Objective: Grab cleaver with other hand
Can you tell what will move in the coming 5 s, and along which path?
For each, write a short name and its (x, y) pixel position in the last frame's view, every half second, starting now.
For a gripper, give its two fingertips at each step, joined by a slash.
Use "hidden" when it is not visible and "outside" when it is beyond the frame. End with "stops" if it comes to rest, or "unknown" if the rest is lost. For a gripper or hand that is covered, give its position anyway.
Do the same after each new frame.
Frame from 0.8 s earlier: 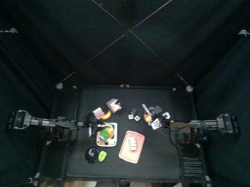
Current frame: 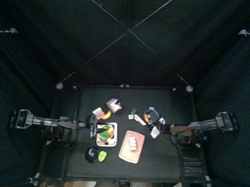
pink toy cleaver: (141, 121) (138, 123) (136, 125) (135, 127) (131, 130) (129, 132) (129, 133) (131, 135) (133, 137) (135, 139) (135, 139)
robot's left gripper: (109, 124)/(108, 132) (113, 126)/(112, 135) (113, 126)/(112, 136) (115, 127)/(114, 136) (120, 128)/(118, 137) (124, 129)/(122, 138) (124, 130)/(123, 136) (125, 135)/(124, 138) (127, 139)/(126, 142) stops
robot's right gripper: (146, 129)/(147, 127) (144, 130)/(145, 128) (142, 131)/(143, 128) (142, 133)/(143, 130) (139, 134)/(139, 131) (137, 136)/(138, 133) (138, 137)/(138, 134) (139, 140)/(139, 137) stops

